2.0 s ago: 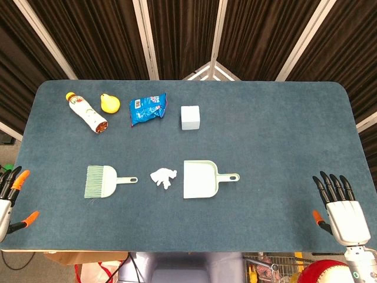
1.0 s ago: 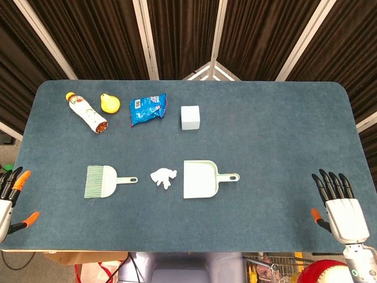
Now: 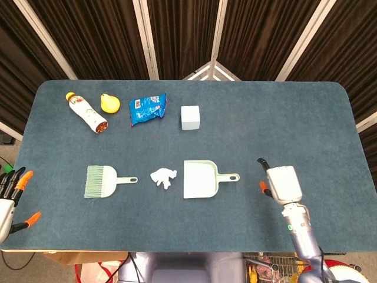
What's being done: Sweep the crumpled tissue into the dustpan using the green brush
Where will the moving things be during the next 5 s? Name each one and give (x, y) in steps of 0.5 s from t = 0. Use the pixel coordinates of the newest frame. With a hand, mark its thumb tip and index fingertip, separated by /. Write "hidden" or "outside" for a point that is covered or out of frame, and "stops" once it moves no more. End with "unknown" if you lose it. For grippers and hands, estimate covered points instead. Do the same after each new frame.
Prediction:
pale green dustpan: (205, 179) (205, 179) (205, 179) (205, 179) (204, 180) (208, 176) (213, 175) (217, 171) (218, 173) (215, 176) (213, 178)
left robot hand: (40, 213)/(32, 172) (40, 212)/(31, 171) (39, 212)/(31, 170) (39, 211)/(31, 170) (41, 211)/(32, 170) (44, 210)/(34, 168) (65, 181)/(61, 143) (98, 169)/(98, 150) (115, 181)/(116, 166) (119, 183)/(120, 169) (122, 184)/(123, 170)
right robot hand: (261, 182)/(259, 160) (243, 182)/(241, 164) (236, 185)/(234, 168) (233, 185)/(232, 169) (233, 185)/(232, 173) (237, 181)/(235, 168) (242, 178)/(240, 165) (245, 175)/(243, 162) (246, 177)/(244, 163) (242, 179)/(240, 165) (240, 179)/(237, 165)

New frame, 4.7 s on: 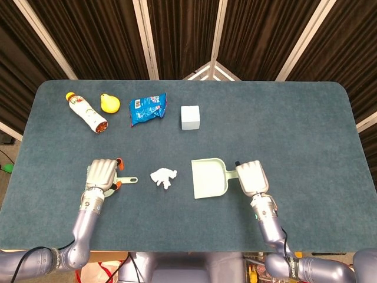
green hand brush: (106, 181) (106, 181) (106, 181) (111, 179) (132, 174) (164, 171) (183, 167) (183, 159) (163, 152) (166, 151) (190, 158)
crumpled white tissue: (163, 177) (163, 177) (163, 177) (163, 177) (163, 177) (167, 177) (183, 174) (195, 170) (194, 168) (193, 169) (196, 171)
pale green dustpan: (214, 177) (213, 178) (213, 178) (213, 179) (213, 178) (215, 176) (216, 174) (217, 174) (217, 172) (217, 169) (221, 163)
left robot hand: (120, 183)/(122, 169) (123, 184)/(125, 172) (125, 185)/(126, 175) (129, 183)/(130, 175) (147, 179)/(147, 170) (175, 177)/(176, 167) (193, 173)/(194, 163) (194, 164)/(194, 154) (173, 158)/(173, 148) (175, 156)/(175, 147) (198, 165)/(199, 156)
right robot hand: (240, 179)/(237, 165) (240, 179)/(237, 165) (239, 179)/(236, 165) (239, 180)/(236, 166) (239, 179)/(236, 164) (241, 177)/(238, 162) (242, 175)/(239, 160) (243, 175)/(240, 161) (242, 174)/(239, 159) (242, 169)/(240, 154) (246, 166)/(244, 151)

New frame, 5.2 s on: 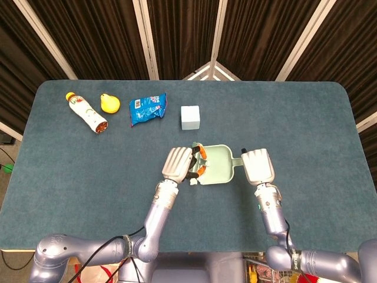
green hand brush: (197, 160) (200, 156) (185, 153) (176, 155) (184, 163) (198, 165) (206, 162) (193, 155) (190, 155) (203, 160) (211, 161)
crumpled white tissue: (198, 172) (197, 175) (190, 173) (189, 173) (193, 175) (200, 176) (206, 176) (204, 176) (204, 177) (210, 177) (219, 175)
pale green dustpan: (220, 164) (217, 170) (211, 176) (211, 177) (215, 173) (215, 173) (217, 171) (218, 171) (218, 171) (220, 171) (223, 169)
left robot hand: (204, 167)/(205, 157) (207, 163)/(207, 153) (189, 161)/(190, 151) (181, 164)/(182, 154) (190, 172)/(191, 163) (203, 173)/(204, 163) (211, 170)/(211, 160) (198, 164)/(198, 154) (195, 164)/(195, 154) (208, 169)/(209, 159) (214, 171)/(216, 161)
right robot hand: (246, 166)/(243, 152) (243, 173)/(240, 158) (236, 177)/(233, 162) (235, 179)/(233, 164) (239, 173)/(236, 158) (239, 173)/(237, 159) (241, 173)/(239, 158) (242, 173)/(240, 158) (243, 173)/(241, 158) (244, 173)/(243, 158) (247, 171)/(245, 157)

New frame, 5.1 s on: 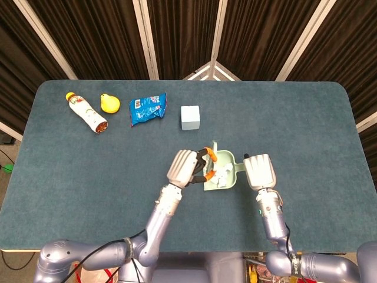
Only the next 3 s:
green hand brush: (211, 160) (195, 149) (173, 137) (136, 137) (124, 150) (118, 145) (118, 145)
left robot hand: (214, 172)/(215, 160) (197, 160)/(197, 149) (175, 151)/(175, 140) (131, 152)/(137, 135) (103, 164)/(114, 131) (91, 178)/(98, 137) (56, 200)/(54, 159)
right robot hand: (247, 171)/(246, 156) (245, 173)/(243, 158) (247, 176)/(241, 149) (255, 178)/(249, 149) (262, 180)/(255, 150) (276, 183)/(271, 151) (304, 196)/(305, 162)

